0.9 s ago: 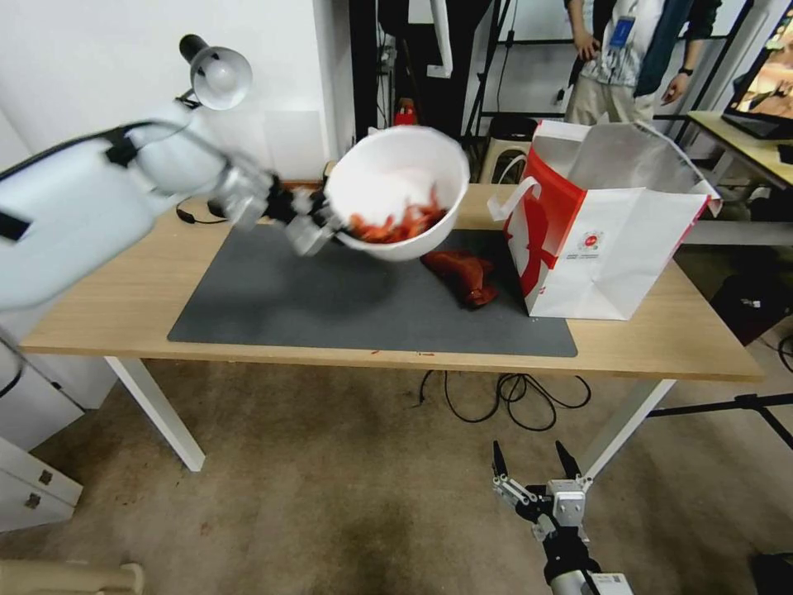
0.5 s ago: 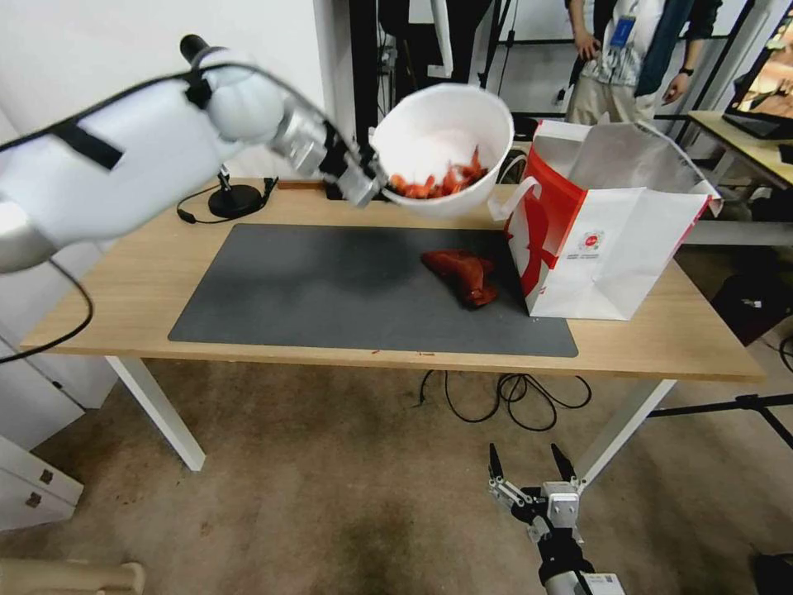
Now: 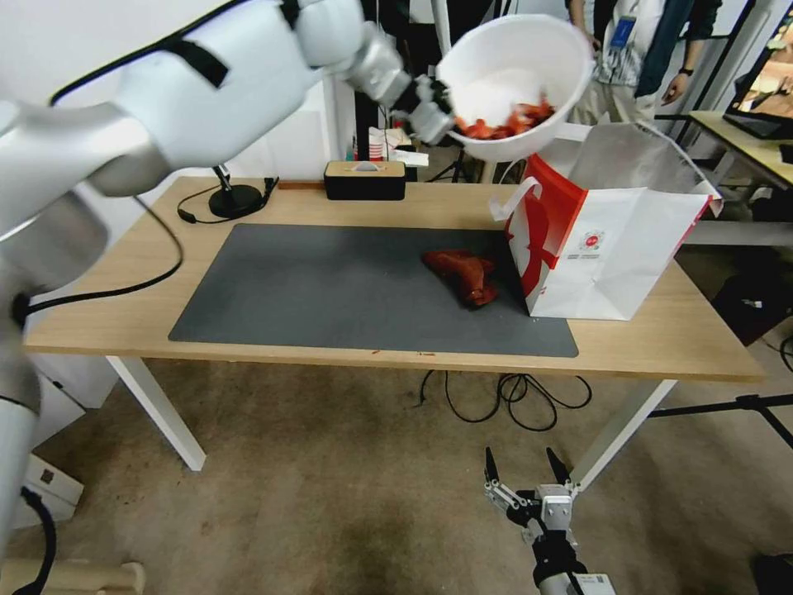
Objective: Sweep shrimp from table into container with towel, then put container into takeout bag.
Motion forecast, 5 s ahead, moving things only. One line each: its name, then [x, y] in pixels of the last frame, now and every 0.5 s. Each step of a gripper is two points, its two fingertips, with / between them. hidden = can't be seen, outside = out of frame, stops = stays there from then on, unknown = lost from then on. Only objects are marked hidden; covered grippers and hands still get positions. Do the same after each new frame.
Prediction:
white bowl of shrimp: [513, 88] [608, 76] [587, 131] [587, 142] [587, 152] [593, 176] [593, 196] stops
robot's left gripper: [471, 139]/[470, 140] [548, 133]/[548, 133] [531, 176]/[531, 176] [547, 176]/[547, 176] [575, 160]/[547, 185] [604, 141]/[554, 192] [623, 118]/[574, 177] [602, 90]/[554, 157] [387, 76]/[416, 136] [227, 186]/[282, 219] [178, 288]/[240, 313]
robot's right gripper: [548, 451]/[489, 450] [548, 455]/[489, 454] [544, 461]/[485, 460] [536, 462]/[478, 461] [534, 461]/[476, 461] [535, 462]/[477, 463] [534, 462]/[476, 464] [529, 463]/[472, 465] [517, 456]/[461, 459] [521, 455]/[464, 458] [523, 439]/[465, 444]

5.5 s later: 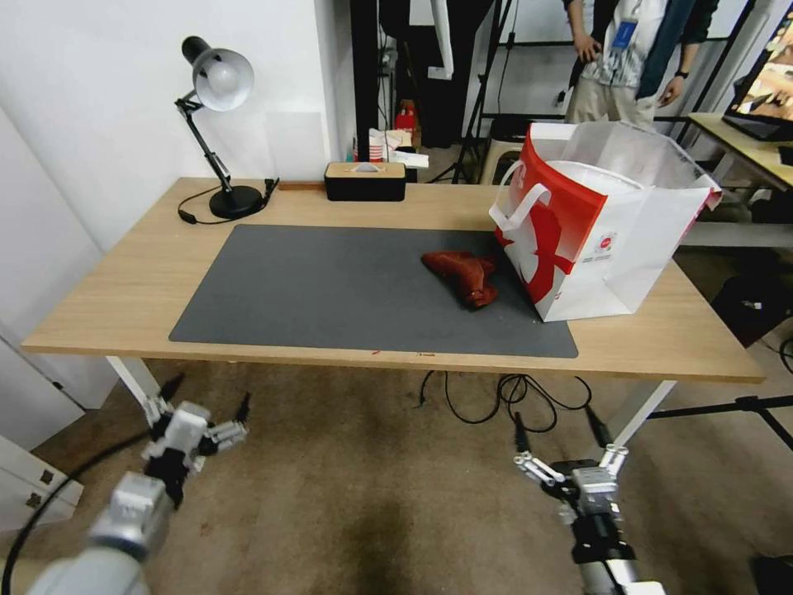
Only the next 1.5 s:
robot's left gripper: [185, 379]/[247, 398] [229, 386]/[289, 399] stops
robot's right gripper: [591, 409]/[522, 415] [628, 412]/[557, 411] [616, 414]/[548, 415] [603, 416]/[536, 419]

